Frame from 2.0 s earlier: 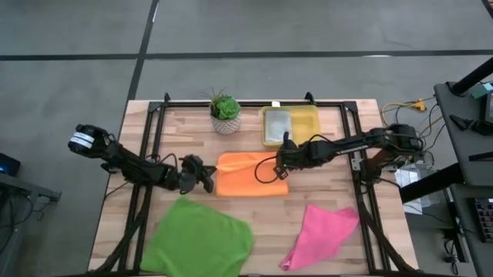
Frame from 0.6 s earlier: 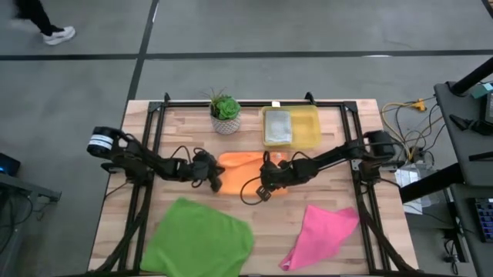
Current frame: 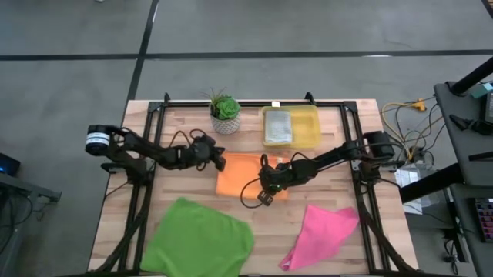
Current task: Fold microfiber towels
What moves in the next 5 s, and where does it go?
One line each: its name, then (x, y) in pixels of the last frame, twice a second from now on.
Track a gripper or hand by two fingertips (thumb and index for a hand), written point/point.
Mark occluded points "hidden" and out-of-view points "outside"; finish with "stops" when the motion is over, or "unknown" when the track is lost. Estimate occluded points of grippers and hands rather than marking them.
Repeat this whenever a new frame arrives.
orange microfiber towel: (252, 175) (254, 177) (255, 179) (258, 183) (253, 190) (250, 187) (250, 182) stops
robot's left gripper: (225, 149)/(225, 149) (231, 175)/(231, 175) (228, 168)/(228, 168) (231, 193)/(231, 193) (233, 197)/(233, 197) (230, 187)/(230, 187) (232, 192)/(232, 192) (233, 182)/(233, 182) (223, 201)/(222, 204) (226, 196)/(218, 202) (221, 199)/(218, 201)
robot's right gripper: (265, 189)/(265, 189) (266, 185)/(266, 185) (269, 175)/(269, 175) (270, 173)/(270, 173) (261, 176)/(261, 176) (267, 186)/(267, 186) (264, 161)/(264, 161) (261, 175)/(261, 175) (261, 175)/(261, 175) (263, 188)/(263, 188) (263, 187)/(263, 187)

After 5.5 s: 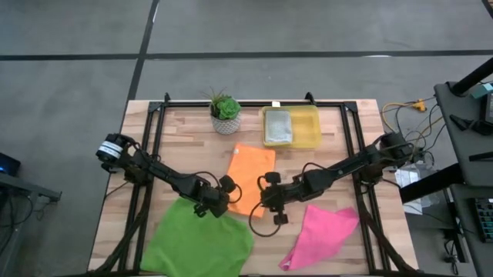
orange microfiber towel: (250, 179) (250, 180) (248, 186) (249, 191) (253, 188) (255, 187) (256, 185) (255, 182) (254, 178) stops
human hand on the right: outside outside outside outside outside outside outside outside (102, 2)/(108, 8) (94, 45)/(103, 52) (70, 125)/(88, 133)
human hand on the left: outside outside outside outside outside outside outside outside outside (22, 46)/(23, 52) (14, 134)/(15, 139)
robot's left gripper: (223, 198)/(222, 198) (223, 197)/(223, 197) (222, 205)/(222, 205) (219, 215)/(219, 215) (227, 204)/(227, 204) (231, 192)/(231, 192) (234, 183)/(234, 183) (236, 173)/(236, 173) (236, 167)/(236, 167) (233, 163)/(234, 169) (238, 164)/(238, 169)
robot's right gripper: (262, 205)/(261, 201) (266, 213)/(261, 205) (263, 208)/(263, 208) (265, 222)/(265, 222) (271, 207)/(271, 207) (273, 196)/(273, 196) (274, 185)/(274, 185) (276, 178)/(276, 178) (277, 171)/(278, 170) (272, 169)/(275, 165) (267, 177)/(269, 173)

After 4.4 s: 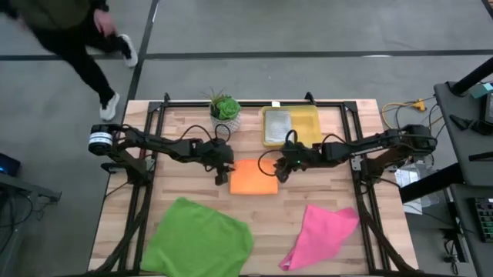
orange microfiber towel: (254, 177) (254, 177) (253, 175) (251, 175) (248, 177) (241, 185) (238, 188) (243, 183) (246, 182) stops
human hand on the right: (99, 30)/(106, 36) (72, 105)/(90, 115) (59, 205)/(80, 207) outside outside outside outside outside outside outside outside
human hand on the left: (25, 25)/(25, 31) (14, 134)/(15, 139) outside outside outside outside outside outside outside outside outside
robot's left gripper: (234, 163)/(235, 169) (237, 161)/(237, 167) (232, 165)/(232, 165) (234, 168)/(234, 168) (230, 191)/(230, 191) (234, 193)/(234, 193) (243, 176)/(243, 176) (241, 172)/(241, 172) (240, 163)/(240, 163) (225, 178)/(225, 178) (225, 177)/(226, 180)
robot's right gripper: (273, 166)/(277, 162) (268, 176)/(270, 173) (267, 177)/(268, 173) (267, 179)/(269, 176) (270, 175)/(270, 175) (254, 175)/(254, 175) (239, 195)/(239, 195) (253, 203)/(253, 203) (255, 188)/(255, 188) (260, 187)/(260, 187) (263, 191)/(263, 191)

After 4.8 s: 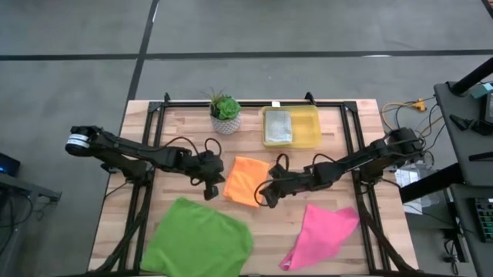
orange microfiber towel: (246, 182) (246, 182) (246, 182) (246, 182) (246, 182) (246, 182) (246, 182) (243, 170) (241, 164) (244, 180) (245, 190)
robot's left gripper: (225, 180)/(225, 180) (228, 173)/(232, 179) (231, 168)/(236, 174) (237, 156)/(240, 167) (239, 147)/(241, 158) (241, 157)/(242, 166) (240, 167)/(241, 167) (238, 132)/(238, 132) (230, 159)/(230, 159) (232, 154)/(232, 154) (232, 162)/(232, 162)
robot's right gripper: (260, 193)/(260, 193) (263, 176)/(267, 175) (264, 169)/(271, 166) (265, 163)/(271, 158) (263, 169)/(269, 165) (262, 171)/(268, 168) (263, 170)/(263, 170) (257, 141)/(257, 141) (260, 170)/(260, 170) (257, 157)/(257, 157) (260, 175)/(260, 175)

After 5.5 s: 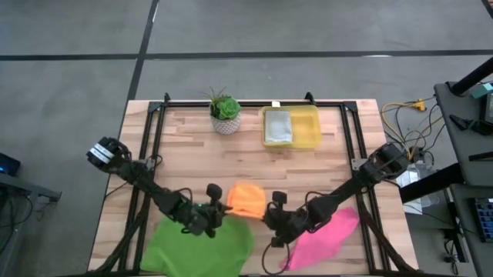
orange microfiber towel: (246, 200) (245, 205) (244, 208) (243, 209) (241, 211) (241, 210) (243, 208) (244, 206) (243, 202) (242, 196) (241, 192)
robot's left gripper: (234, 208)/(234, 208) (230, 213)/(230, 213) (228, 209)/(228, 209) (231, 210)/(231, 210) (232, 206)/(232, 206) (243, 198)/(243, 198) (242, 198)/(242, 198) (243, 196)/(243, 196) (242, 192)/(242, 192) (237, 182)/(237, 184) (235, 176)/(233, 188)
robot's right gripper: (261, 218)/(261, 218) (258, 216)/(258, 216) (256, 226)/(257, 222) (251, 216)/(251, 216) (244, 223)/(244, 223) (244, 224)/(244, 224) (253, 214)/(253, 214) (246, 205)/(246, 205) (251, 199)/(251, 199) (247, 194)/(247, 193) (240, 198)/(242, 194)

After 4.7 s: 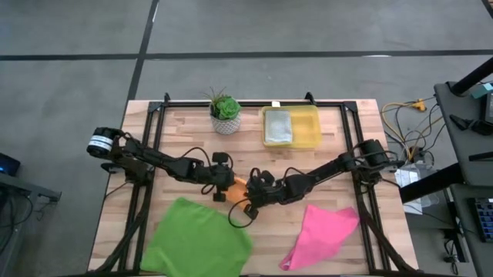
orange microfiber towel: (241, 193) (240, 192) (240, 190) (237, 186) (233, 182) (225, 172) (221, 167) (219, 166) (231, 178) (241, 190) (241, 194)
robot's left gripper: (236, 175)/(235, 182) (237, 184)/(233, 196) (231, 182)/(227, 193) (235, 170)/(231, 182) (229, 168)/(226, 176) (217, 155)/(217, 161) (213, 150)/(213, 153) (201, 151)/(201, 151) (212, 180)/(212, 180) (227, 190)/(227, 190) (229, 190)/(229, 190)
robot's right gripper: (245, 194)/(245, 194) (240, 199)/(243, 192) (248, 198)/(252, 186) (241, 199)/(247, 187) (240, 192)/(247, 181) (235, 190)/(243, 188) (229, 180)/(236, 178) (231, 188)/(237, 186) (245, 206)/(252, 201) (249, 204)/(252, 193) (247, 178)/(253, 171)

